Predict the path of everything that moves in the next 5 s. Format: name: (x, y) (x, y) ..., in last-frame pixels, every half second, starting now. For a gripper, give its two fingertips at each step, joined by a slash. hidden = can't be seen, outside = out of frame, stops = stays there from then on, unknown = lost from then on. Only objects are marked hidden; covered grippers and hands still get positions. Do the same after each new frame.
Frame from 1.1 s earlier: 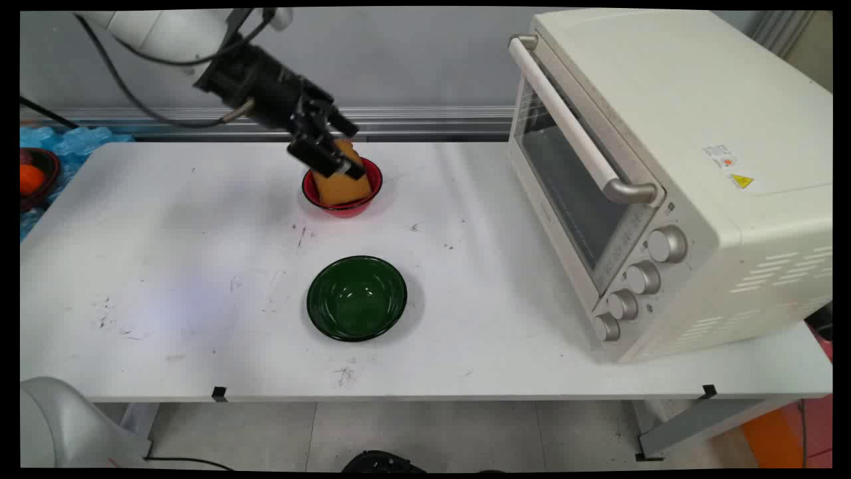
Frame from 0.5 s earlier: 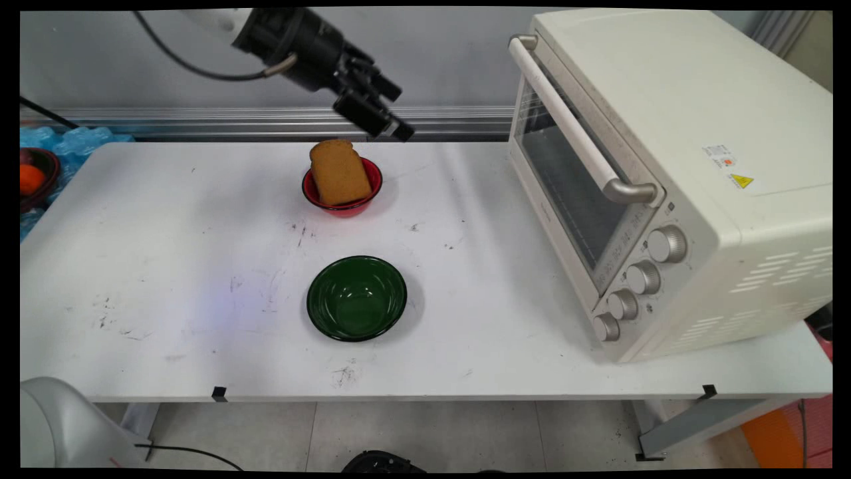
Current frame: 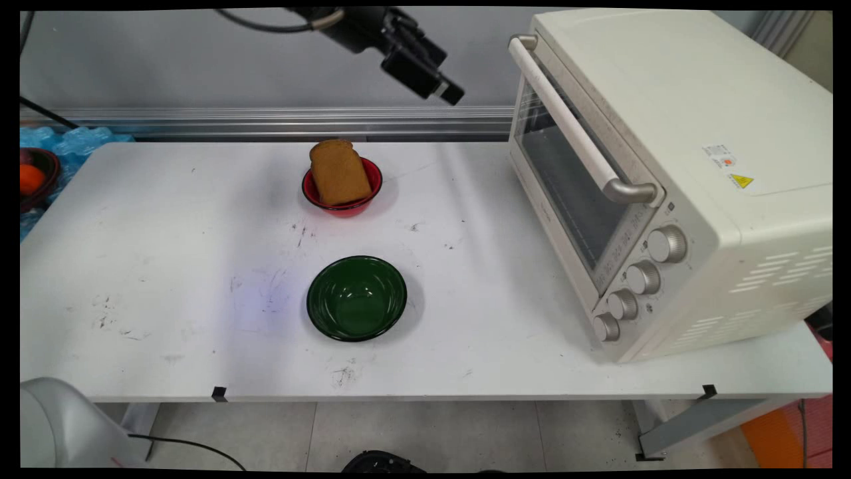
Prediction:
toaster oven door with handle: (576, 161) (576, 161) (576, 161) (576, 161) (576, 161) (576, 161) (576, 161) (575, 161) (571, 163) (563, 166) (552, 171)
black robot gripper: (459, 98)/(443, 59) (504, 81)/(485, 40) (543, 79)/(524, 39) (560, 79)/(541, 39) (577, 79)/(557, 39) (570, 93)/(551, 53) (574, 101)/(556, 61) (576, 108)/(558, 69) (571, 117)/(554, 77) (556, 127)/(541, 87) (538, 140)/(525, 100)

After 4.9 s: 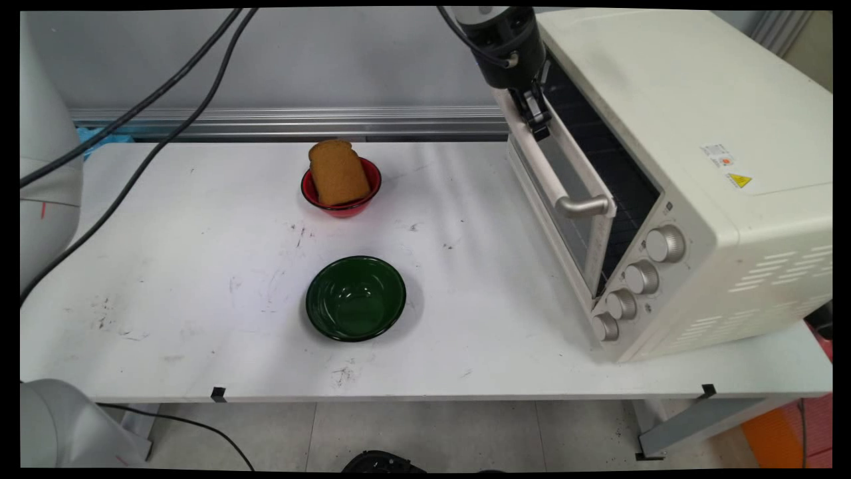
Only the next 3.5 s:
toaster oven door with handle: (555, 169) (545, 174) (538, 179) (528, 185) (520, 190) (511, 196) (502, 204) (496, 211)
black robot gripper: (543, 137)/(529, 97) (526, 147)/(515, 107) (513, 156)/(503, 116) (498, 168)/(489, 128) (487, 181)/(479, 140) (477, 191)/(469, 150) (459, 201)/(452, 161) (442, 207)/(435, 170)

